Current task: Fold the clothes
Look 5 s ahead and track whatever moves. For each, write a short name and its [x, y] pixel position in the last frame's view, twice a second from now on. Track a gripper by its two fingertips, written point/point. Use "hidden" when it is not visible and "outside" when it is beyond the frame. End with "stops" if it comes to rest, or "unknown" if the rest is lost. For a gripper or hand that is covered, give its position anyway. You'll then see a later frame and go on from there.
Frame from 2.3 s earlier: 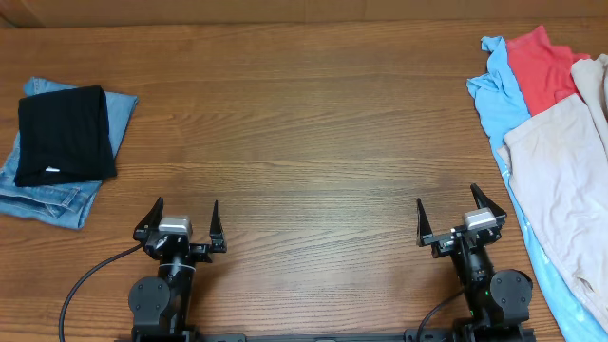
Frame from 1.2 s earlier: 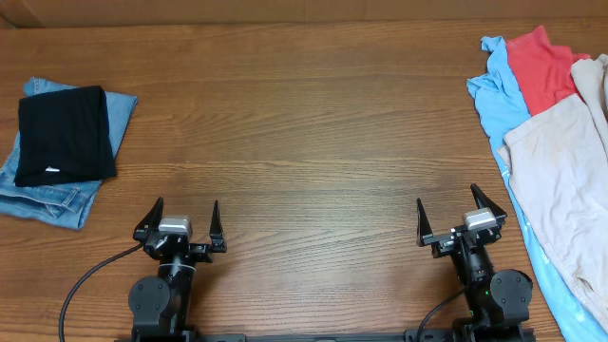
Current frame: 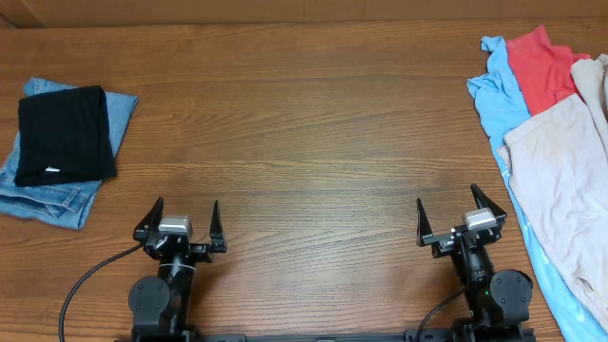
beige shorts: [571, 185] [571, 185] [571, 185] [571, 185] [571, 185] [571, 185] [571, 185] [571, 185] [570, 180] [508, 156] [474, 156]
light blue shirt: [530, 188] [530, 188] [530, 188] [530, 188] [530, 188] [530, 188] [530, 188] [530, 188] [530, 188] [515, 182] [504, 179]
robot's left gripper: [164, 200]/[216, 202] [164, 200]/[216, 202] [165, 202]/[214, 201] [145, 197]/[199, 192] [141, 171]/[197, 166] [151, 167]/[206, 164] stops
robot's right gripper: [418, 201]/[470, 186] [418, 201]/[470, 186] [423, 198]/[472, 190] [433, 185]/[484, 182] [440, 134]/[491, 139] [492, 132]/[540, 146] [495, 149]/[532, 162] [513, 155]/[513, 155] [520, 109]/[520, 109] [378, 29]/[380, 29] [416, 66]/[466, 73]

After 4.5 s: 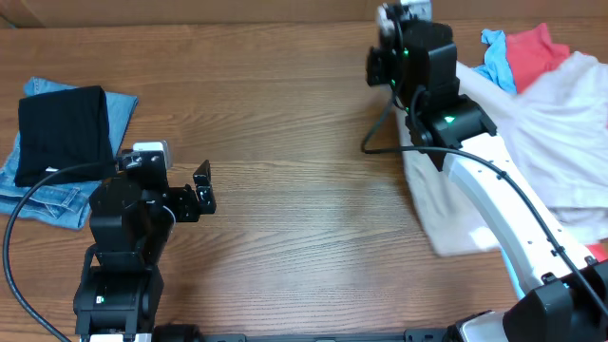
beige shorts: [508, 156] [474, 156] [474, 156] [474, 156] [474, 156] [474, 156] [477, 150] [467, 125] [390, 110] [329, 111] [316, 110]
light blue shirt: [515, 182] [504, 179] [504, 179] [504, 179] [504, 179] [504, 179] [504, 179] [503, 179] stops
robot's left gripper: [152, 166]/[207, 164] [153, 167]/[206, 162] [257, 166]/[300, 171] [373, 197]/[412, 198] [409, 218]/[413, 218] [400, 222]/[426, 218] [411, 219]/[412, 219] [396, 92]/[397, 92] [255, 117]/[256, 117] [161, 118]/[207, 105] [292, 185]/[329, 186]
robot's right gripper: [378, 29]/[380, 29] [416, 66]/[466, 73] [530, 108]/[578, 138] [546, 118]/[592, 151] [542, 117]/[588, 150] [542, 117]/[588, 150] [542, 117]/[587, 150] [540, 118]/[585, 151] [538, 120]/[583, 153] [533, 122]/[577, 154] [533, 122]/[577, 155]

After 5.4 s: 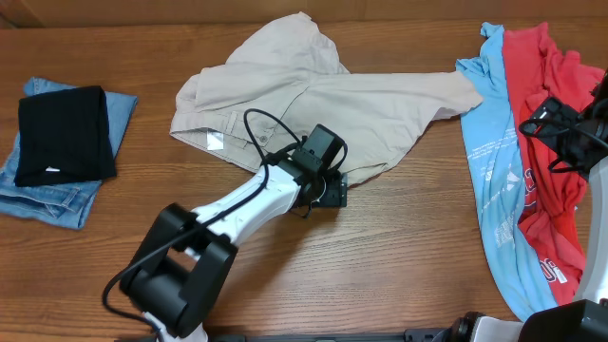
beige shorts: [316, 110] [315, 112] [299, 132] [296, 140] [296, 140] [296, 140] [296, 140] [296, 140] [295, 142] [293, 145] [293, 146]
light blue shirt: [499, 177] [499, 177] [499, 177] [499, 177] [499, 179] [507, 183] [520, 188] [532, 193] [537, 198] stops
red shirt: [554, 161] [554, 161] [554, 161] [554, 161] [555, 163] [560, 165] [566, 167] [573, 170] stops
robot's left gripper: [312, 194]/[342, 194] [292, 184]/[292, 184] [203, 196]/[246, 183] [223, 242]/[264, 229] [229, 255]/[262, 242] [228, 259]/[264, 245] [228, 259]/[266, 245] [228, 260]/[263, 247] [240, 253]/[240, 253] [181, 244]/[181, 244] [180, 235]/[197, 222]
robot's right gripper: [533, 122]/[577, 155] [532, 122]/[577, 155] [529, 125]/[573, 157] [495, 135]/[536, 160] [478, 175]/[484, 179] [517, 176]/[524, 181] [571, 189]/[578, 202] [460, 124]/[483, 135] [438, 170]/[441, 171] [444, 204]/[447, 205] [442, 200]/[453, 205]

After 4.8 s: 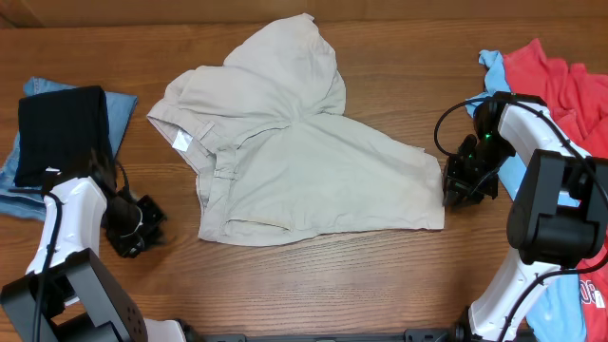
beige shorts: [293, 146] [293, 146] [279, 169] [274, 178] [282, 175] [296, 171] [308, 168] [308, 168] [308, 168] [323, 165] [339, 162]
robot's left gripper: [166, 243]/[166, 243] [201, 227]/[224, 215] [201, 275]/[201, 275] [162, 266]/[179, 247] [164, 225]/[181, 207] [170, 224]/[188, 206] [169, 224]/[187, 206] [169, 223]/[187, 206] [169, 224]/[187, 207] [169, 223]/[187, 206] [169, 217]/[188, 201]
robot's right gripper: [444, 205]/[452, 208] [445, 179]/[459, 185] [449, 175]/[464, 180] [407, 110]/[434, 114] [325, 95]/[350, 91] [340, 102]/[340, 102] [379, 77]/[409, 79] [385, 81]/[408, 86] [338, 82]/[351, 81] [410, 81]/[411, 81] [439, 107]/[462, 111]

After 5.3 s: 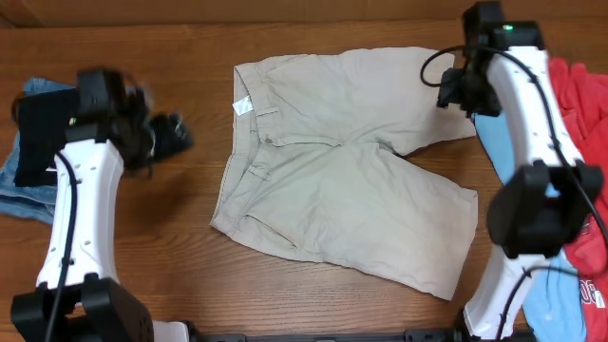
beige shorts: [349, 161] [349, 161] [349, 161] [339, 152] [314, 132] [304, 123] [304, 123] [304, 123] [305, 123] [303, 135] [301, 141]
robot's left gripper: [159, 152]/[194, 135] [225, 112]/[261, 104] [237, 100]/[266, 94] [245, 72]/[247, 71] [167, 128]/[204, 106] [178, 147]/[222, 137] [160, 170]/[213, 159] [163, 188]/[204, 170] [183, 184]/[212, 172] [206, 213]/[209, 211] [205, 221]/[210, 218]
robot's right gripper: [446, 105]/[480, 112] [462, 88]/[513, 99] [460, 88]/[510, 100] [460, 88]/[510, 99] [457, 91]/[510, 103] [456, 123]/[503, 139] [441, 151]/[485, 168] [400, 206]/[436, 224] [397, 205]/[432, 223] [391, 220]/[426, 239] [386, 242]/[420, 263]

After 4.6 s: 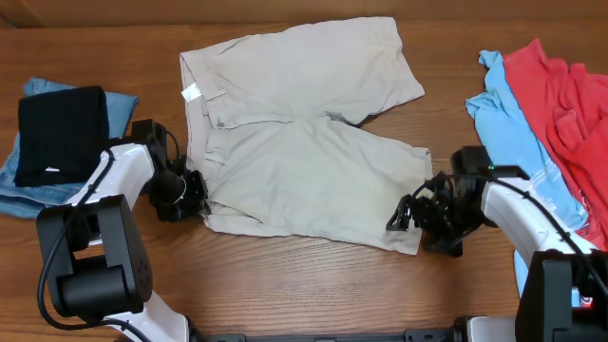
beige shorts: [303, 138] [301, 141] [298, 145] [300, 149] [314, 149] [307, 145] [301, 142] stops
robot's left gripper: [206, 215]/[209, 213] [204, 223]/[209, 220] [201, 227]/[202, 227] [203, 235]/[204, 235] [197, 216]/[198, 216] [189, 186]/[189, 186] [188, 168]/[190, 166] [180, 168]/[187, 162] [160, 170]/[185, 137] [197, 172]/[231, 151] [176, 140]/[217, 124]
robot's right gripper: [388, 229]/[424, 247] [386, 238]/[412, 255] [415, 226]/[415, 226] [472, 176]/[473, 177] [479, 120]/[479, 120] [417, 76]/[418, 76] [397, 73]/[397, 73] [385, 69]/[385, 69] [385, 81]/[411, 83] [408, 112]/[440, 119] [407, 117]/[440, 125]

